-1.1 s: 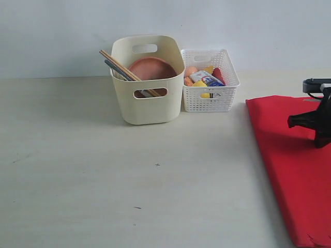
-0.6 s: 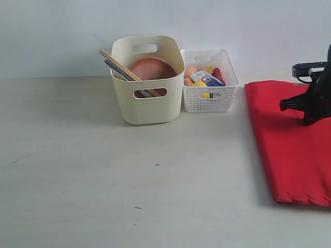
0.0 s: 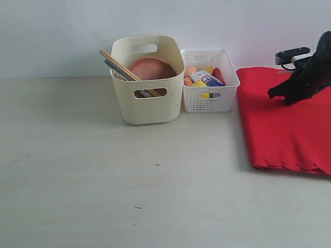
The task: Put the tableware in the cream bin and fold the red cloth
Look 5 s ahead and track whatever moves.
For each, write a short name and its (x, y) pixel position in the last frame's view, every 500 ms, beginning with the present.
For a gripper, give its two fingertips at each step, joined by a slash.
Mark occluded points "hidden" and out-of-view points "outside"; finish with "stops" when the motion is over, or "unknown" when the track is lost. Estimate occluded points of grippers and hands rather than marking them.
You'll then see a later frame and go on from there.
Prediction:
red cloth: (289, 119) (288, 118) (288, 116) (288, 115) (290, 113) stops
robot's right gripper: (288, 102)/(288, 102) (297, 86)/(297, 86) (315, 114)/(315, 114) (314, 105)/(314, 105) (312, 98)/(312, 98) (325, 76)/(326, 76) outside outside outside outside outside

